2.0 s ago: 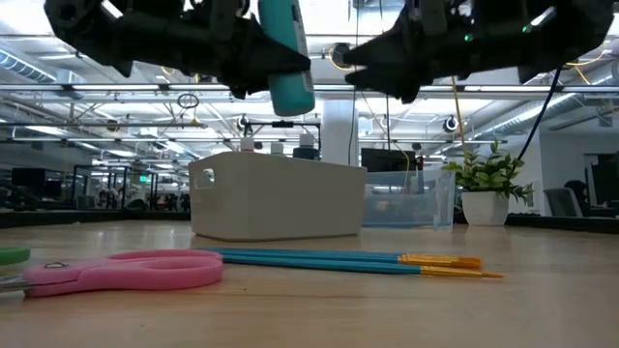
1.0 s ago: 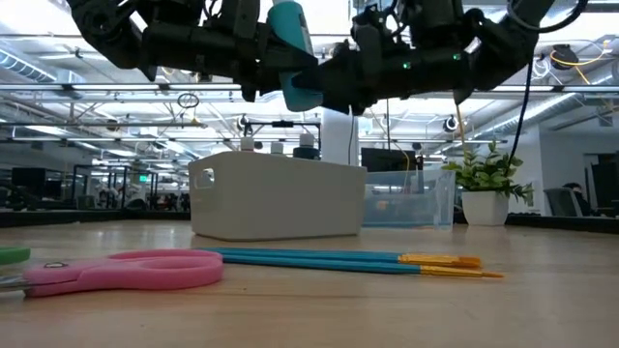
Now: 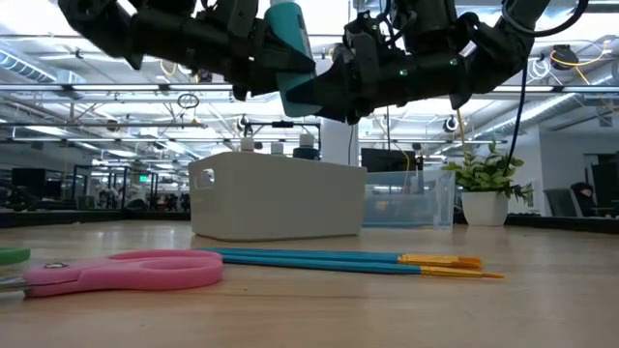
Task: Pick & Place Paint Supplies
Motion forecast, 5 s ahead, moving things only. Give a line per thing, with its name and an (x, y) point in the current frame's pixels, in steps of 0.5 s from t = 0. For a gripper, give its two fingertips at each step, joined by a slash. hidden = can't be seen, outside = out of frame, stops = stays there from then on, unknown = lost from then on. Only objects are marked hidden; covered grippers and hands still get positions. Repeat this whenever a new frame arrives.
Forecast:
teal paint bottle: (291, 54) (290, 57) (291, 59) (292, 62) (292, 63) (292, 64) (288, 66) (268, 80) (254, 98) (267, 134) (274, 161)
robot's left gripper: (307, 79)/(315, 64) (288, 43)/(299, 15) (282, 28)/(289, 4) (278, 36)/(281, 15) (283, 31)/(286, 9) (284, 29)/(287, 7) (285, 25)/(287, 14) (253, 21)/(257, 15) (250, 63)/(256, 59) (269, 100)/(275, 97) (275, 125)/(281, 123)
robot's right gripper: (286, 93)/(290, 102) (287, 99)/(291, 108) (288, 105)/(292, 113) (288, 104)/(292, 112) (288, 104)/(292, 112) (288, 105)/(292, 113) (289, 106)/(293, 114) (305, 82)/(310, 101) (330, 45)/(332, 69) (332, 51)/(334, 74) (332, 52)/(334, 74)

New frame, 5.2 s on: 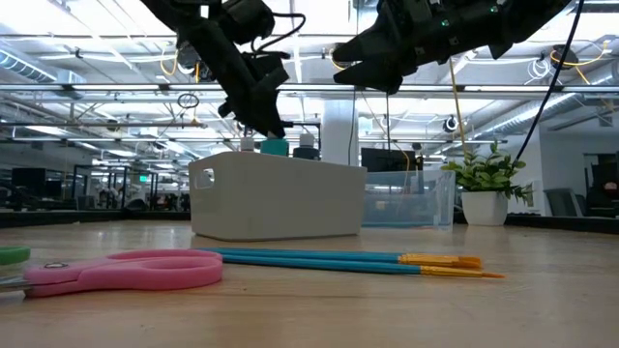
green scissors: (6, 256) (6, 256) (6, 256) (6, 256) (6, 256) (6, 256) (6, 256) (6, 256) (5, 257) (4, 259) (10, 208)
robot's left gripper: (275, 136)/(282, 134) (281, 140)/(287, 139) (278, 140)/(289, 137) (267, 96)/(277, 87) outside outside outside (34, 199)/outside (2, 255)/outside (4, 266)/outside outside
robot's right gripper: (333, 53)/(334, 75) (333, 54)/(335, 76) (333, 54)/(335, 76) (333, 55)/(335, 76) (333, 55)/(335, 76) (332, 51)/(334, 74) (344, 4)/(339, 36) outside outside stops

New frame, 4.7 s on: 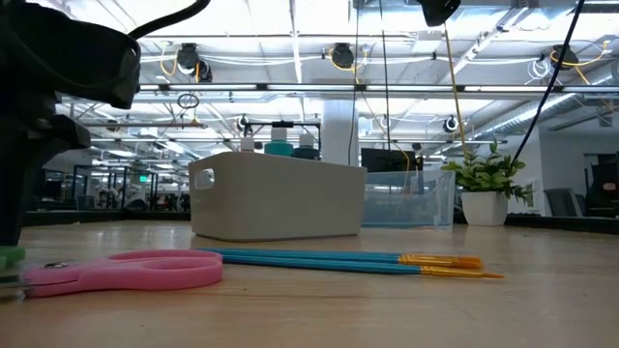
green scissors: (4, 259) (14, 174) (23, 90) (32, 62) (50, 33) (69, 5) hidden hidden hidden hidden hidden
robot's left gripper: outside outside (55, 123)/(54, 123) (56, 108)/(55, 107) (98, 43)/(97, 43) outside outside outside outside outside (196, 27)/(196, 26)

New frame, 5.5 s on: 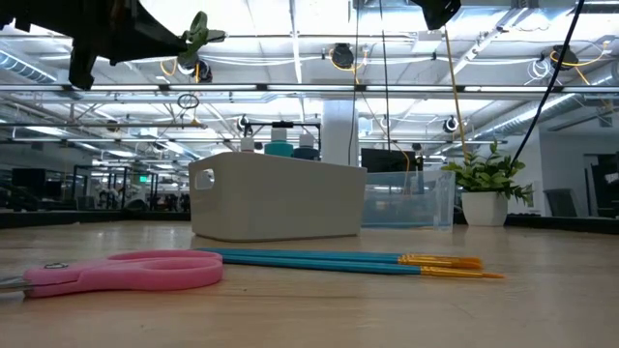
green scissors: (197, 39) (197, 40) (195, 40) (202, 10) hidden (256, 55) (265, 113) (274, 159) (276, 161) (277, 160) hidden
robot's left gripper: (184, 45)/(185, 44) (185, 48)/(185, 47) (186, 42)/(186, 42) outside outside (258, 26)/(258, 26) (276, 108)/(276, 108) (282, 145)/(282, 146) stops

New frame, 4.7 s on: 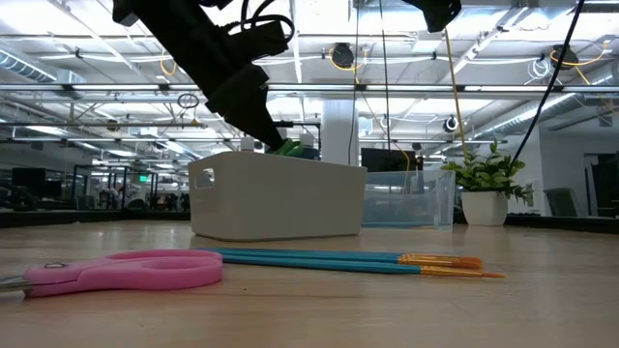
pink scissors: (104, 274) (104, 274) (104, 274) (104, 274) (104, 274) (110, 274) (112, 272) (65, 270) (27, 270) (21, 271) (21, 271)
robot's left gripper: (282, 146)/(283, 147) (279, 142)/(285, 146) (271, 74)/(272, 57) (211, 54)/(183, 5) (181, 157)/(137, 130) (178, 259)/(151, 266) (143, 281)/(114, 297) (68, 276)/(9, 289) (65, 249)/(21, 253) (77, 244)/(17, 254) (77, 224)/outside

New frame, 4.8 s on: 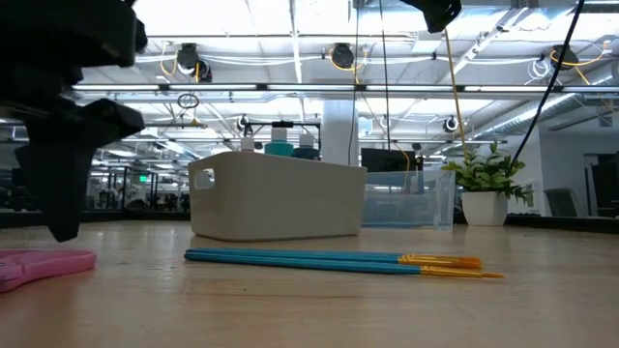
pink scissors: (21, 271) (21, 271) (21, 271) (21, 271) (29, 272) (62, 275) (101, 268) (116, 265) (135, 260) (157, 254) (170, 250)
robot's left gripper: (67, 242)/outside (98, 206)/outside (89, 218)/outside (40, 229)/outside (36, 254)/outside (34, 289)/outside (75, 283)/(46, 291) (97, 276)/(76, 283) (96, 274)/(95, 275) (98, 273)/(96, 274) (130, 194)/(119, 193)

